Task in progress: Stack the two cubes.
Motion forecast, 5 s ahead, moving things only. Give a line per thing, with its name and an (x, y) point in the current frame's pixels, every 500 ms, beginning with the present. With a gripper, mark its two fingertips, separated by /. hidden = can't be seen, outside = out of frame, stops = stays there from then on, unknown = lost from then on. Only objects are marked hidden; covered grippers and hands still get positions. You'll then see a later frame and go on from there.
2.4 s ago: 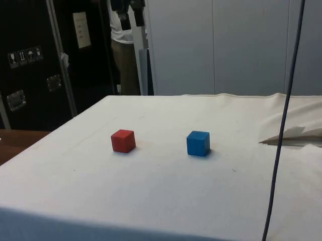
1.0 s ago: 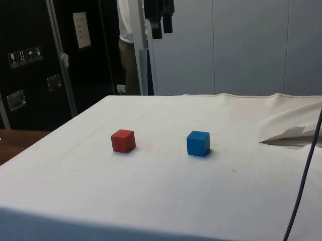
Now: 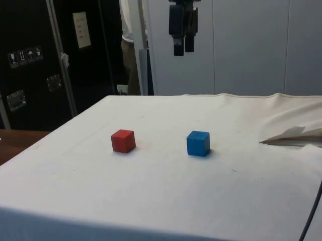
robot gripper: (179, 55)/(190, 51) (185, 67)/(196, 62) (192, 89)/(202, 81) (195, 108)/(206, 97) (196, 117)/(207, 106) (193, 128)/(203, 116) (193, 135)/(201, 122) (194, 135)/(202, 122) (194, 134)/(204, 121) (193, 136)/(204, 123) (192, 139)/(202, 126)

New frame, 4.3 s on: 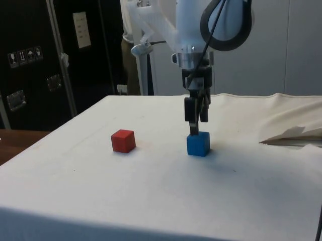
blue cube: (198, 144) (198, 144) (198, 144) (198, 144) (199, 143) (197, 134) (194, 121) (190, 107) (182, 98) (168, 99) (155, 101)
robot gripper: (194, 134)/(204, 121) (192, 138)/(202, 125) (191, 142)/(201, 129) (190, 147)/(200, 134) (191, 150)/(200, 139) (190, 143)/(198, 134) (186, 130)/(195, 122) (182, 116)/(192, 108) (174, 106)/(183, 99) (159, 108)/(170, 101) (147, 109)/(157, 103)

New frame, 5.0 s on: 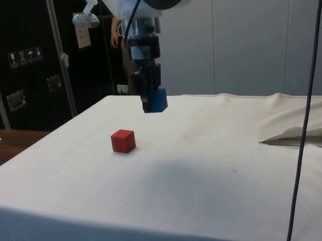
blue cube: (155, 101) (150, 101) (143, 101) (128, 106) (117, 114) (115, 118) (118, 120) (121, 124) stops
robot gripper: (147, 109)/(157, 103) (141, 109)/(152, 103) (135, 109)/(146, 103) (120, 114)/(131, 108) (109, 122)/(120, 114) (107, 126)/(119, 118) (110, 129)/(122, 121) (113, 132)/(125, 124) (112, 130)/(125, 120) (110, 129)/(125, 115) (108, 117)/(123, 106)

